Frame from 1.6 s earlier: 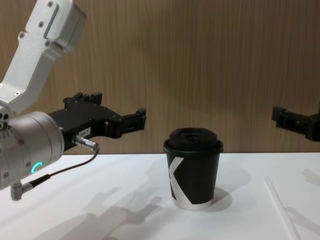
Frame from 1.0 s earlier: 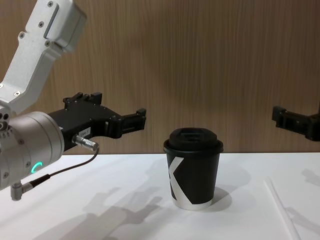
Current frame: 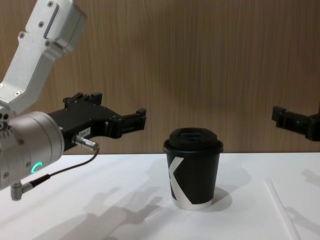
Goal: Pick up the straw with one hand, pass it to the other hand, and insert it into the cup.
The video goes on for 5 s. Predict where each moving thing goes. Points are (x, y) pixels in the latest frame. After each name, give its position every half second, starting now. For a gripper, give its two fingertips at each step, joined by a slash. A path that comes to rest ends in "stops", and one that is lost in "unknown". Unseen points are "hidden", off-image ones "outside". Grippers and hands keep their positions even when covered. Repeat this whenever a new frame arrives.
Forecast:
right gripper: (278, 113)/(319, 106) (276, 121)/(319, 113) (274, 129)/(319, 121) (263, 154)/(308, 145) (262, 176)/(308, 166) (267, 194)/(313, 181) (269, 205)/(314, 192) (268, 215)/(313, 202) (269, 228)/(313, 213) (272, 226)/(309, 215) (276, 225)/(304, 217)

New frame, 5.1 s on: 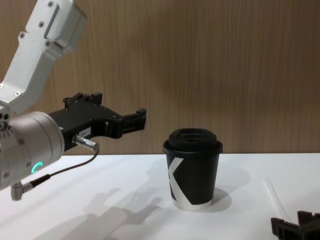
white straw: (282, 210) (269, 208) (261, 207) (277, 189) (298, 152) (302, 99) (286, 50) (268, 14) (279, 8) (297, 9) (305, 9)
left gripper: (98, 97)/(142, 113) (98, 97)/(142, 113) (98, 97)/(142, 113) (98, 97)/(142, 113) (98, 97)/(142, 113) (98, 97)/(142, 113) (98, 97)/(142, 113) (98, 97)/(142, 113) (103, 95)/(147, 111) (108, 93)/(152, 108) (121, 82)/(164, 93)
right gripper: (277, 224)/(303, 217) (285, 224)/(299, 220) (290, 224)/(297, 221) (303, 208)/(310, 206) outside outside (319, 64)/(319, 61) (303, 34)/(306, 30) outside outside outside

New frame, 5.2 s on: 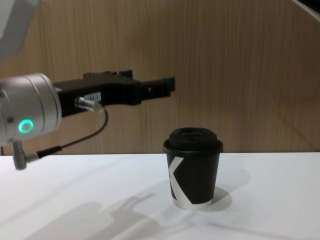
left gripper: (127, 76)/(170, 83) (131, 45)/(181, 43) outside outside outside outside outside outside outside outside outside

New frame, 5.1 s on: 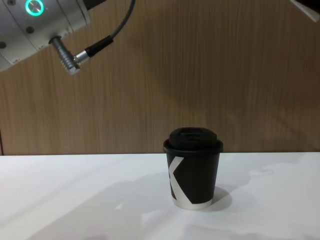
white straw: (305, 9) (305, 9) (303, 10) (258, 8) (229, 30) (205, 46) (190, 57) (183, 63) (180, 65) (178, 69) (179, 75)
left gripper: outside outside outside outside outside (182, 2)/(185, 1) (178, 12)/(181, 11) (175, 25)/(178, 24) (174, 34)/(177, 34) (174, 43)/(177, 43) (175, 50)/(178, 50)
right gripper: outside (289, 0)/(293, 0) (287, 2)/(277, 0) stops

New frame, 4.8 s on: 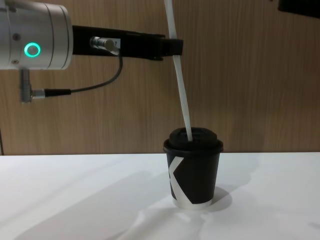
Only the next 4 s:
white straw: (179, 73) (180, 79) (184, 103) (188, 123) (189, 128) stops
left gripper: (175, 47)/(178, 47) (175, 53)/(178, 54) (169, 55)/(185, 59) (164, 56)/(192, 63) (162, 55)/(200, 62) (161, 43)/(202, 48) (155, 10)/(201, 15) (153, 0)/(199, 0) outside

